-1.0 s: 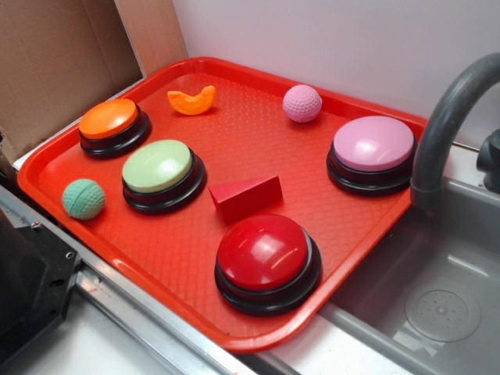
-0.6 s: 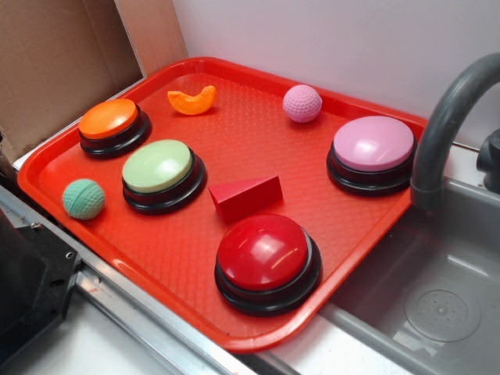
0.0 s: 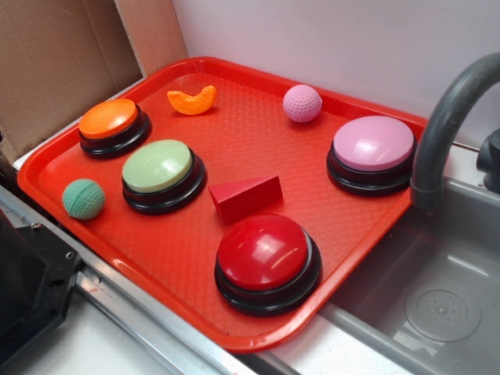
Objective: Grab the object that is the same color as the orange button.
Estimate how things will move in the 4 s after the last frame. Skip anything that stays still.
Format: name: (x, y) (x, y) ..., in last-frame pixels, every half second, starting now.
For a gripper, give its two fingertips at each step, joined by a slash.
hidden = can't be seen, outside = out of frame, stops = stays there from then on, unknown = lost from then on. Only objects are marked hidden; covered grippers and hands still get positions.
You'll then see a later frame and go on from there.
robot's right gripper: outside outside/(140, 3) outside/(142, 16) (145, 20)/(145, 36) (151, 19)/(151, 31) (169, 61)/(163, 76) (186, 69)/(178, 90) (202, 93)/(194, 116) (203, 102)/(198, 118)

